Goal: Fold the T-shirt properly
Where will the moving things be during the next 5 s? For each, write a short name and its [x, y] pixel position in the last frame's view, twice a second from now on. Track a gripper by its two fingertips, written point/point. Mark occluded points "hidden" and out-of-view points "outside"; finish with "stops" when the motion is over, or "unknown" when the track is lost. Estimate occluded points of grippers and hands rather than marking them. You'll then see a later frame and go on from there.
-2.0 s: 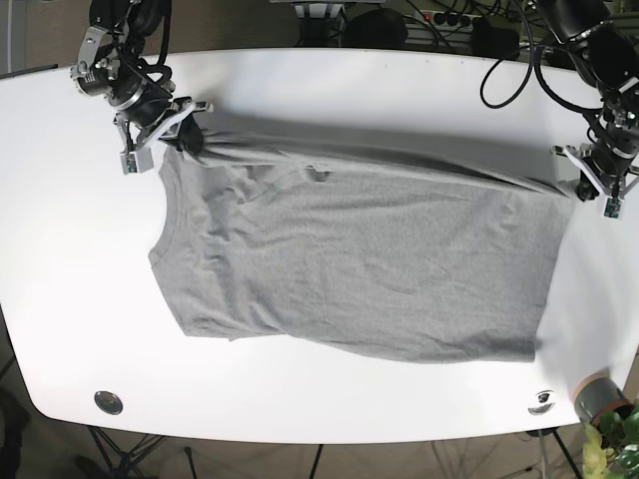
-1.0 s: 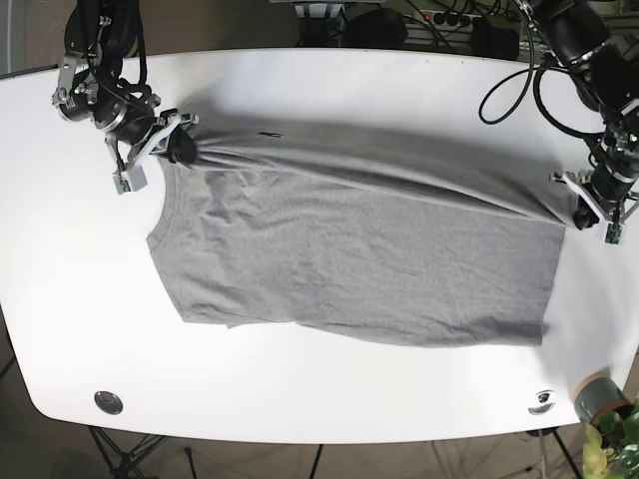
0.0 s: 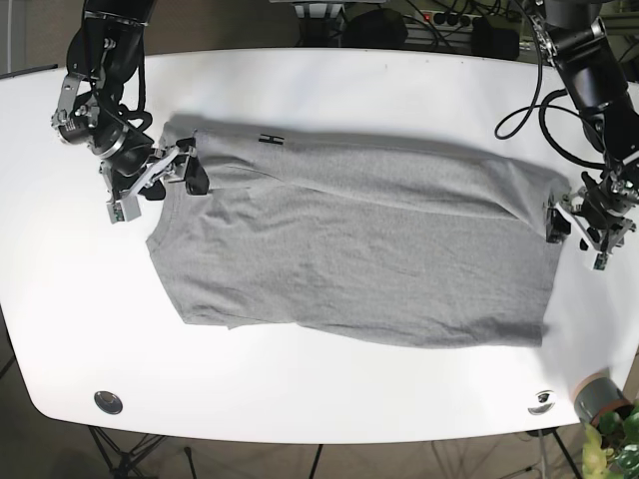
grey T-shirt: [353, 237] [354, 237] [355, 237] [356, 236] [351, 229] [341, 218] [337, 214] [336, 211] [346, 206] [350, 186] [343, 181]
robot's left gripper: [580, 251]/[551, 244] [575, 221]/[545, 210] [574, 223]/[545, 214] [570, 210]/[552, 207] [600, 189]/[599, 189] [603, 154]/[603, 153] [584, 173]/[554, 168] [554, 177]/[525, 171] [546, 167]/[543, 166] [558, 125]/[555, 125] [585, 125]/[554, 118]
robot's right gripper: [201, 191]/[162, 192] [189, 152]/[155, 152] [191, 143]/[159, 142] [187, 145]/[171, 144] [166, 136]/[163, 137] [157, 110]/[154, 111] [160, 117]/[157, 118] [167, 119]/[164, 120] [165, 124]/[162, 124] [155, 103]/[152, 104] [144, 100]/[117, 104]

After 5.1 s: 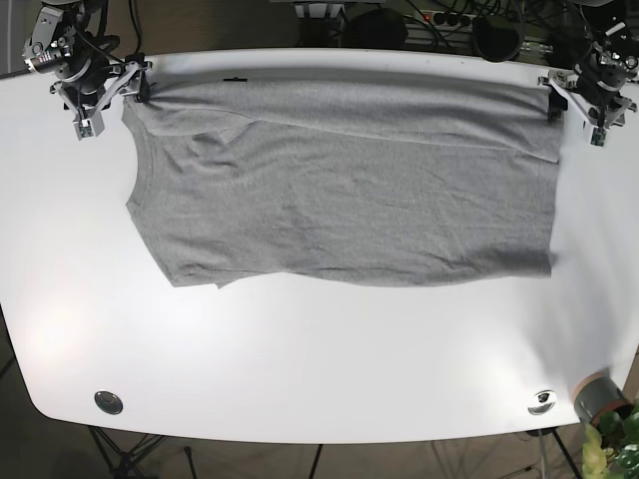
grey T-shirt: [341, 180] [341, 179] [341, 179] [341, 179] [341, 179] [341, 179] [341, 179] [341, 179] [341, 179] [342, 187] [342, 208]
robot's left gripper: [587, 132]/[556, 124] [599, 161]/[569, 153] [607, 203]/[576, 198] [599, 255]/[566, 251] [576, 270]/[544, 266] [574, 263]/[544, 259] [586, 271]/[553, 273] [566, 279]/[528, 284] [545, 274]/[513, 277] [526, 284]/[525, 284] [545, 305]/[544, 305]
robot's right gripper: [144, 99]/[109, 104] [148, 133]/[111, 139] [161, 195]/[123, 203] [161, 262]/[124, 269] [185, 286]/[151, 290] [193, 279]/[161, 281] [194, 277]/[190, 277] [193, 276]/[189, 276] [192, 276]/[188, 277] [186, 284]/[182, 284] [162, 300]/[158, 300]

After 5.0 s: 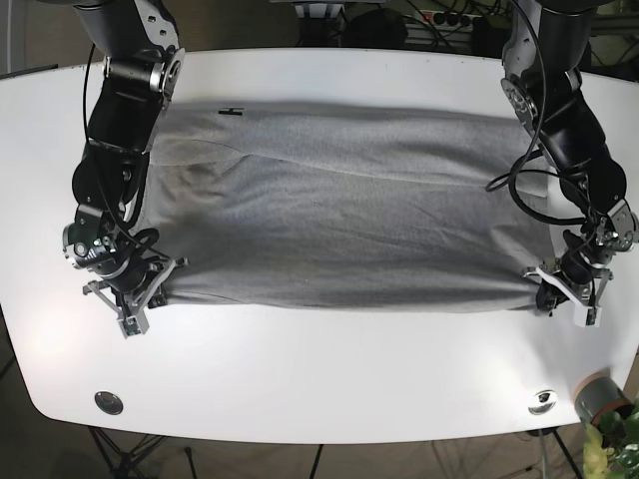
grey T-shirt: [342, 208] [342, 185] [340, 165] [341, 160] stops
robot's left gripper: [545, 305]/[544, 305] [555, 258]/[554, 258] [558, 216]/[557, 216] [565, 188]/[552, 185] [583, 221]/[549, 212] [559, 196]/[527, 188] [560, 185]/[529, 178] stops
robot's right gripper: [162, 300]/[158, 300] [141, 239]/[137, 240] [161, 184]/[156, 185] [176, 163]/[149, 168] [181, 190]/[137, 195] [220, 199]/[179, 205] [217, 209]/[195, 212] [224, 200]/[192, 204] [215, 200]/[213, 200] [195, 180]/[193, 181] [176, 162]/[159, 162]

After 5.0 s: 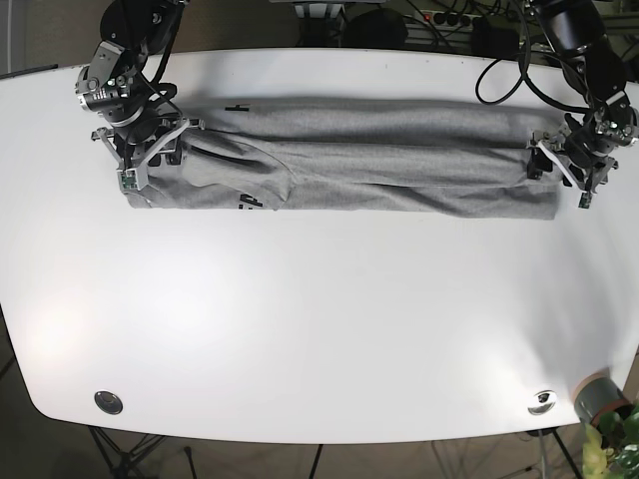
grey T-shirt: [343, 158] [343, 158] [343, 158] [342, 173] [347, 188] [351, 192] [351, 192] [351, 192] [351, 192] [352, 191] [330, 196]
robot's left gripper: [565, 186]/[533, 179] [573, 213]/[540, 204] [541, 183]/[508, 173] [543, 188]/[512, 180] [541, 214]/[511, 208] [571, 220]/[540, 217] [592, 199]/[556, 201] [588, 180]/[555, 189] [566, 184]/[533, 191] [548, 180]/[545, 181] [505, 209]/[501, 207]
robot's right gripper: [176, 162]/[159, 162] [206, 162]/[172, 166] [220, 152]/[188, 157] [199, 171]/[170, 172] [186, 205]/[157, 205] [185, 224]/[150, 227] [244, 194]/[212, 201] stops

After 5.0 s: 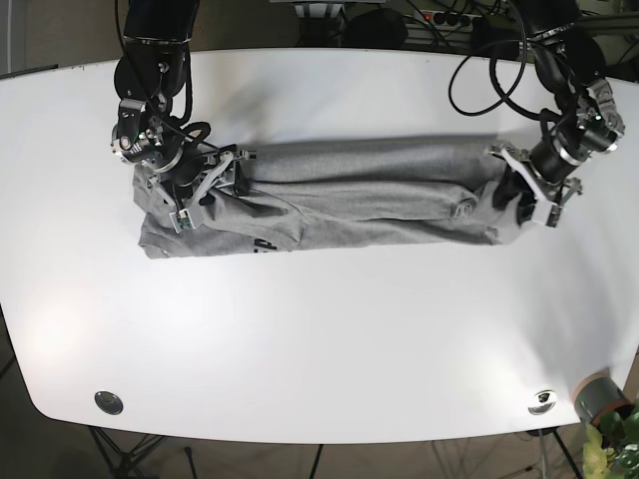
grey T-shirt: [330, 196] [302, 198] [298, 198] [298, 196] [298, 195] [298, 195] [298, 195] [299, 195] [300, 190] [293, 191] [310, 193]
robot's left gripper: [505, 209]/[501, 207] [404, 216]/[400, 213] [385, 222]/[376, 217] [350, 224]/[323, 204] [402, 236]/[373, 218] [445, 218]/[423, 208] [443, 204]/[435, 201] [443, 206]/[434, 203] [442, 206]/[434, 203] [430, 216]/[422, 213] [390, 206]/[381, 202]
robot's right gripper: [240, 193]/[210, 198] [240, 193]/[210, 198] [240, 193]/[210, 198] [240, 193]/[210, 199] [237, 199]/[207, 205] [181, 250]/[137, 245] [132, 232]/[104, 212] [191, 232]/[162, 215] [197, 219]/[189, 214] [172, 222]/[170, 221] [238, 218]/[234, 219]

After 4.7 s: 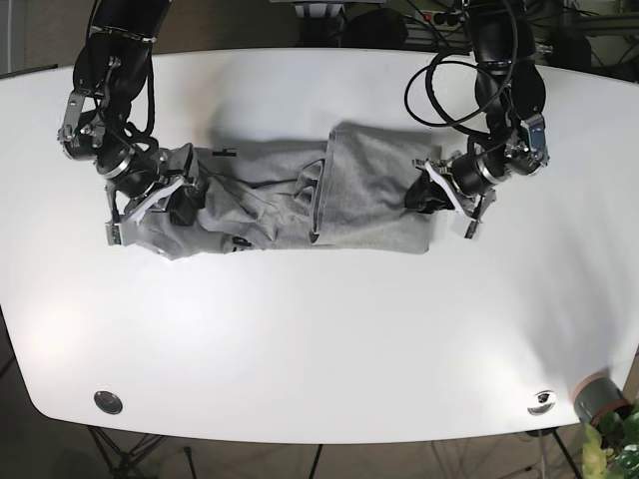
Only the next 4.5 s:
grey T-shirt: [289, 194] [324, 193] [347, 194] [351, 197] [347, 199] stops
robot's left gripper: [421, 213]/[412, 210] [387, 203]/[379, 199] [407, 206]/[399, 202] [431, 202]/[423, 199] [423, 200]/[415, 197] [421, 200]/[413, 196] [444, 209]/[436, 206] [484, 212]/[476, 209] [402, 196]/[395, 190] [404, 202]/[396, 198]
robot's right gripper: [187, 223]/[184, 222] [269, 215]/[266, 215] [321, 233]/[318, 234] [360, 226]/[357, 227] [377, 225]/[373, 226] [413, 208]/[372, 229] [398, 219]/[353, 239] [330, 251]/[299, 258] [309, 268]/[300, 270] [284, 254]/[277, 255]

